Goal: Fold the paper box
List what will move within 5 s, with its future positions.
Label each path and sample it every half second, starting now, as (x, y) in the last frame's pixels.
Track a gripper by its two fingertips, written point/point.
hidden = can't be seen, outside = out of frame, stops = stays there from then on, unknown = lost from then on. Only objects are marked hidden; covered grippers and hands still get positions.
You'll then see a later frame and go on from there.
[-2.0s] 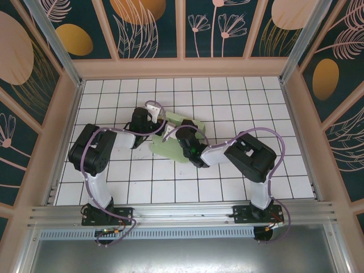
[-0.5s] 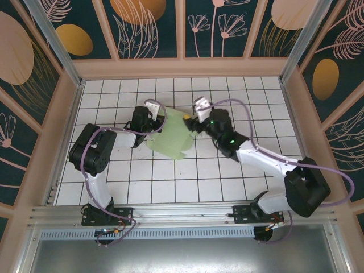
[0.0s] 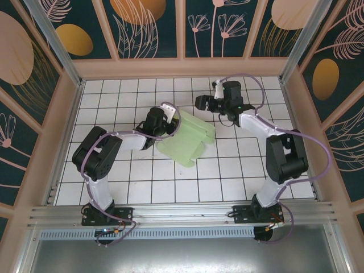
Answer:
light green paper box: (186, 138) (187, 140) (187, 141) (187, 141) (187, 140) (189, 138) (190, 131) (190, 117) (190, 114) stops
robot's left gripper: (176, 119)/(177, 119) (178, 123)/(180, 124) (178, 124)/(181, 125) (179, 124)/(181, 125) (181, 124)/(181, 124) (181, 124)/(181, 124) (182, 121)/(182, 121) (179, 109)/(179, 108) (183, 106)/(183, 106) (183, 107)/(183, 107) (179, 110)/(180, 110)
robot's right gripper: (196, 101)/(208, 102) (188, 114)/(195, 117) (186, 118)/(193, 120) (185, 118)/(192, 120) (184, 117)/(189, 120) (186, 116)/(193, 120) (214, 105)/(222, 110) (232, 110)/(239, 115) (211, 110)/(214, 114) (204, 105)/(206, 109) (203, 109)/(203, 110)

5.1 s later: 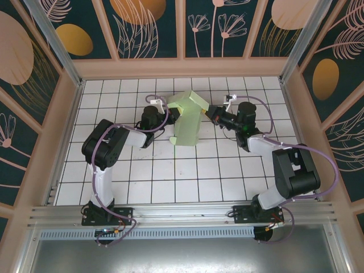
light green paper box: (188, 115) (188, 115) (188, 111) (188, 109) (188, 108) (187, 107) (188, 112) (189, 114) (188, 114) (186, 115) (184, 116)
robot's left gripper: (179, 110)/(179, 110) (179, 110)/(179, 110) (179, 110)/(180, 110) (183, 110)/(183, 109) (183, 109)/(184, 109) (183, 109)/(183, 109) (180, 113)/(180, 113) (178, 114)/(179, 114) (177, 113)/(178, 113) (169, 110)/(169, 110) (164, 109)/(165, 109)
robot's right gripper: (203, 110)/(203, 110) (204, 108)/(206, 112) (205, 105)/(207, 110) (213, 104)/(214, 108) (204, 97)/(204, 101) (199, 99)/(200, 102) (201, 107)/(202, 108) (203, 110)/(203, 110) (209, 102)/(216, 108) (192, 86)/(202, 89) (179, 85)/(187, 86)

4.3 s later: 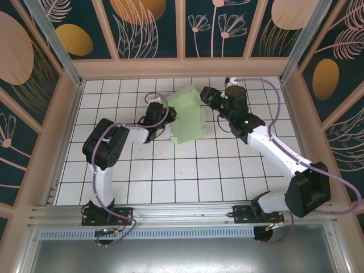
robot's left gripper: (173, 111)/(174, 111) (165, 108)/(166, 108) (164, 110)/(164, 110) (164, 112)/(164, 112) (165, 111)/(165, 111) (165, 111)/(165, 110) (167, 111)/(168, 111) (173, 110)/(173, 110) (178, 111)/(178, 111) stops
robot's right gripper: (205, 90)/(214, 95) (182, 84)/(191, 85) (179, 87)/(188, 89) (179, 94)/(188, 95) (181, 95)/(187, 96) (182, 93)/(184, 94) (180, 94)/(192, 96) (217, 87)/(224, 89) (206, 98)/(211, 96) (200, 102)/(204, 100) (205, 101)/(209, 99)

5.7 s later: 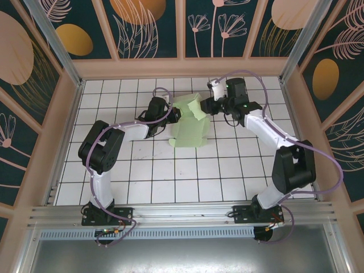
robot's right gripper: (200, 104)/(204, 102) (197, 105)/(200, 103) (197, 108)/(200, 106) (195, 107)/(198, 105) (194, 105)/(197, 103) (195, 107)/(197, 106) (196, 109)/(196, 109) (192, 105)/(200, 101) (206, 99)/(212, 97) (201, 105)/(206, 103) (199, 106)/(205, 103)

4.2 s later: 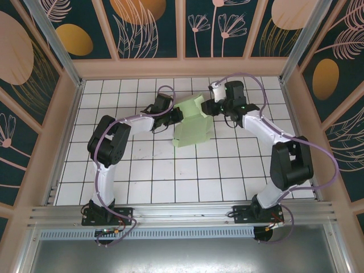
robot's right gripper: (203, 105)/(209, 103) (201, 105)/(206, 103) (200, 105)/(205, 103) (201, 106)/(205, 103) (204, 105)/(204, 105) (205, 106)/(205, 105) (205, 106)/(207, 104) (207, 104)/(207, 104) (208, 104)/(208, 104) (204, 105)/(207, 104) (194, 104)/(208, 97)

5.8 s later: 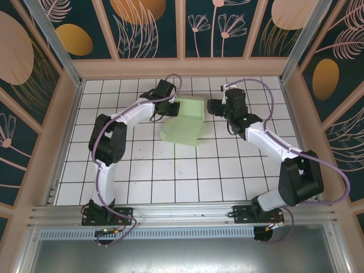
light green paper box: (186, 121) (168, 137) (161, 143) (160, 145) (161, 144) (165, 136) (164, 135) (164, 135) (167, 134) (174, 132) (186, 131)
robot's left gripper: (175, 112)/(175, 112) (157, 125)/(157, 125) (152, 134)/(152, 134) (151, 128)/(158, 133) (152, 123)/(156, 126) (152, 121)/(162, 129) (143, 93)/(161, 102) (97, 116)/(120, 109) (115, 159)/(130, 146) (140, 132)/(154, 123) (165, 113)/(180, 108)
robot's right gripper: (212, 102)/(226, 101) (212, 104)/(226, 103) (214, 105)/(228, 104) (215, 105)/(229, 104) (215, 105)/(229, 104) (212, 106)/(226, 105) (209, 107)/(222, 106) (198, 115)/(211, 113) (194, 116)/(207, 114) (204, 118)/(217, 117) (220, 116)/(233, 117)

